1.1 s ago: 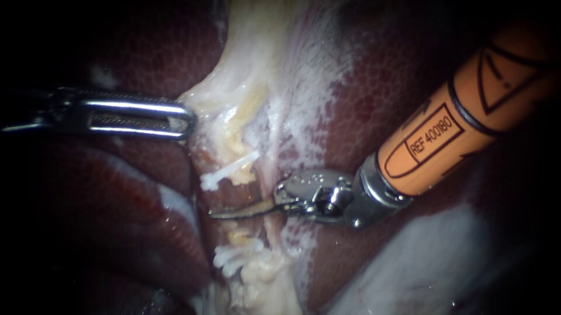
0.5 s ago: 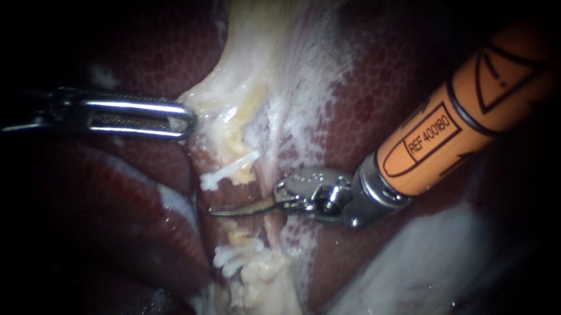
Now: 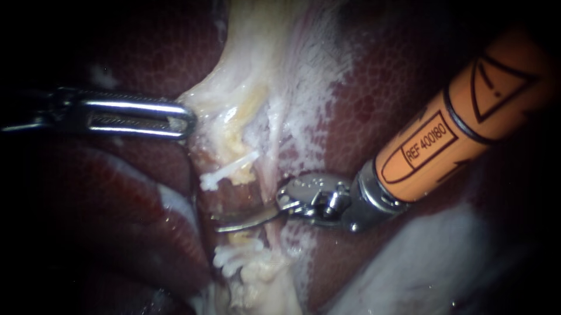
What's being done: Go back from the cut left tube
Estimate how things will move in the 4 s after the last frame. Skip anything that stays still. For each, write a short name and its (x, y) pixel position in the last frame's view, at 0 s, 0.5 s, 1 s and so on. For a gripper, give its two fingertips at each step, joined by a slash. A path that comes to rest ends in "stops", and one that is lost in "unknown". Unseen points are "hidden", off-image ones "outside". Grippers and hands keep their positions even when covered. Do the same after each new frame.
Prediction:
pale tube stump with white clip: (230, 131) (230, 131) (230, 131) (230, 131) (230, 131) (235, 134) (251, 140) (258, 142) (259, 143)
left gripper: (194, 116)/(190, 130) (193, 116)/(189, 130) (193, 116)/(189, 130) (193, 116)/(190, 130) (194, 117)/(191, 131) (203, 122)/(200, 135) (227, 138)/(223, 151) (236, 144)/(231, 157) (238, 144)/(232, 157)
right gripper (scissors): (212, 216)/(216, 231) (218, 215)/(227, 240) (266, 208)/(282, 248) (319, 167)/(330, 220) (333, 162)/(340, 219) stops

